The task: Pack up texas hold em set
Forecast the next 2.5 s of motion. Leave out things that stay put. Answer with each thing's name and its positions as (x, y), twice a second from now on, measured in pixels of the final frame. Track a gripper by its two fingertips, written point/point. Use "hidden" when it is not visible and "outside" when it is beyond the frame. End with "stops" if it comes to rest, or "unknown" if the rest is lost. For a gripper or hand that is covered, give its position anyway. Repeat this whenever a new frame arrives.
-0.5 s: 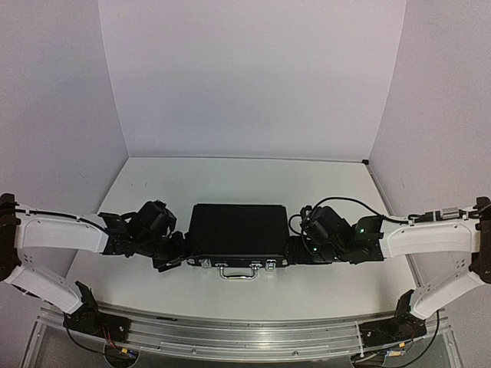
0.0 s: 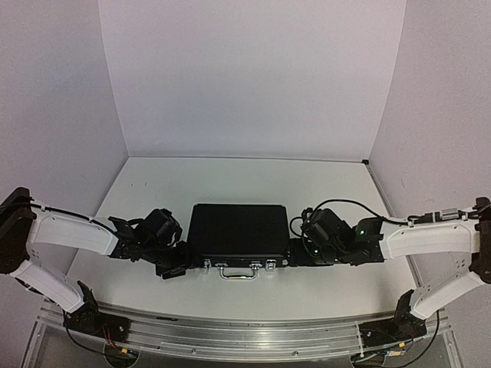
robot's left gripper: (185, 272)/(203, 265) (196, 271)/(211, 267) (202, 269)/(213, 266) (191, 269)/(205, 266) (171, 248)/(202, 240) (122, 203)/(144, 184)
robot's right gripper: (285, 253)/(306, 254) (290, 250)/(312, 250) (294, 250)/(317, 250) (296, 252)/(319, 252) (294, 248)/(324, 247) (360, 197)/(387, 210)

